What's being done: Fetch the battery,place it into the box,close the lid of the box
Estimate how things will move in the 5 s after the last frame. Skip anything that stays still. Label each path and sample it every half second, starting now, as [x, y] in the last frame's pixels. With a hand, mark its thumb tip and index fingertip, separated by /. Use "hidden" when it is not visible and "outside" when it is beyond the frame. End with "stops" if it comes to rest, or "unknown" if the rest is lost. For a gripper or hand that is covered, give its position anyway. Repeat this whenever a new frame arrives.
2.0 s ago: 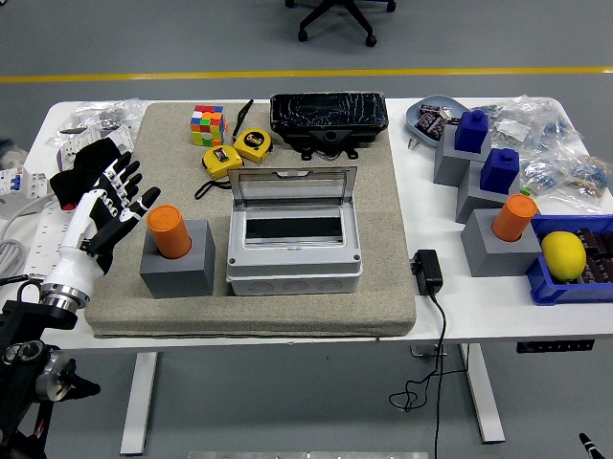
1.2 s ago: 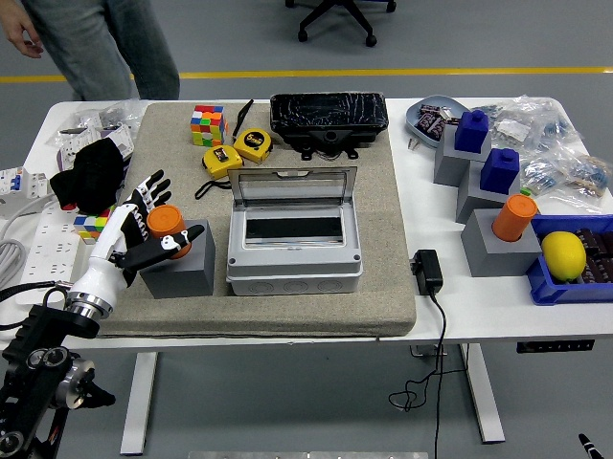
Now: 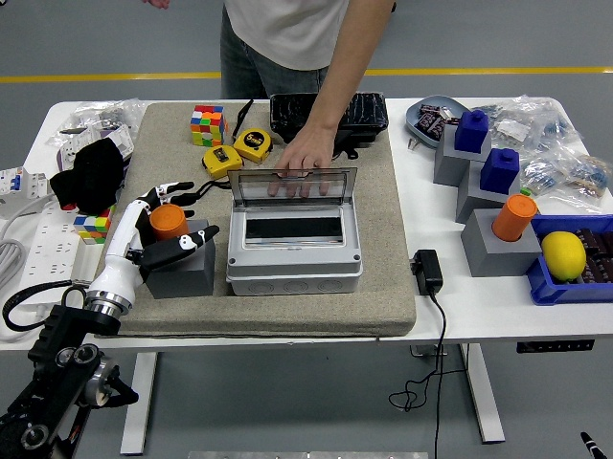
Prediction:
orange cylindrical battery: [170, 231] [171, 231] [169, 233] [162, 234] [160, 230] [156, 211] [183, 183] [234, 186] [287, 209] [290, 212] [283, 215]
left robot hand: [217, 229]/[193, 185] [220, 230]/[199, 196] [213, 229]/[190, 208] [209, 226]/[184, 226] [210, 216]/[181, 218] [207, 195]/[177, 198] [242, 181]/[209, 171] [300, 197]/[264, 178] [353, 228]/[318, 201] [351, 229]/[319, 205] [343, 229]/[312, 207]

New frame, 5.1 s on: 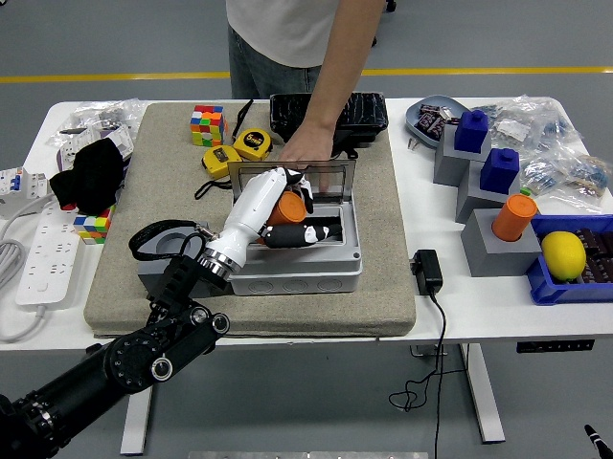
orange cylindrical battery: [282, 216] [282, 219] [284, 221] [279, 230] [274, 232] [272, 232] [281, 230] [305, 233] [320, 239] stops
left robot hand: [341, 229]/[311, 208] [341, 232]/[311, 211] [342, 235]/[313, 212] [351, 228]/[337, 186] [374, 210]/[360, 163] [369, 162]/[352, 100] [338, 114]/[316, 60] [325, 114]/[296, 71] [320, 137]/[284, 103] [323, 173]/[290, 142] [334, 197]/[302, 168]
human hand on the right: [280, 170]/[272, 191] [280, 170]/[272, 191] [280, 170]/[272, 191] [280, 170]/[272, 191] [279, 167]/[271, 189] [375, 213]/[385, 227] [295, 230]/[288, 226] [308, 196]/[301, 198] [303, 157]/[296, 168] [285, 169]/[281, 188] [286, 168]/[282, 186]
human hand on the left: outside outside outside [225, 22]/[215, 20] [224, 26]/[219, 23] [227, 22]/[222, 20] [235, 16]/[229, 15] [234, 21]/[228, 20] [223, 28]/[224, 32] [215, 29]/[222, 37] [212, 30]/[219, 37]

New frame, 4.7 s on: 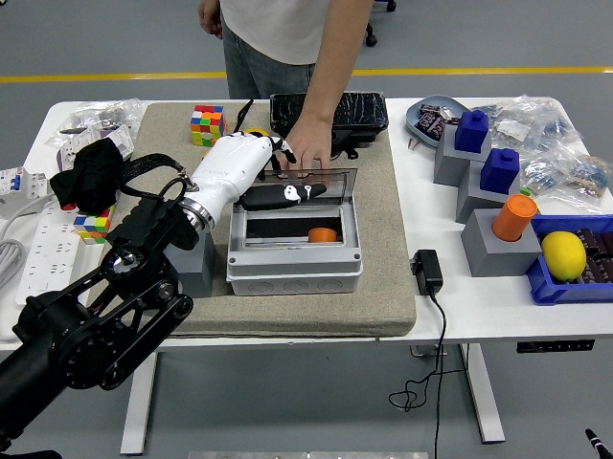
transparent box lid: [293, 186] [296, 194] [296, 213] [296, 223] stops
left robot hand: [326, 187]/[294, 160] [340, 204]/[306, 174] [344, 231]/[315, 201] [344, 240]/[313, 210] [343, 201]/[317, 170] [175, 105]/[185, 83] [74, 122]/[102, 115] [94, 141]/[126, 140] [109, 149]/[137, 153] [146, 170]/[142, 169] [163, 191]/[147, 182]
right robot hand: [587, 430]/[611, 457] [587, 431]/[611, 457] [588, 430]/[611, 457] [589, 428]/[611, 457] [588, 427]/[611, 457] [584, 431]/[611, 457] [591, 425]/[611, 454] [577, 439]/[611, 457] [565, 445]/[604, 457] stops
human hand on the right: [286, 167]/[284, 186] [285, 168]/[281, 186] [284, 168]/[279, 186] [265, 164]/[275, 186] [213, 143]/[239, 149] outside outside outside outside outside outside
human hand on the left: [214, 30]/[220, 37] [212, 30]/[218, 37] [206, 23]/[211, 30] [131, 6]/[134, 8] outside outside outside outside outside outside outside

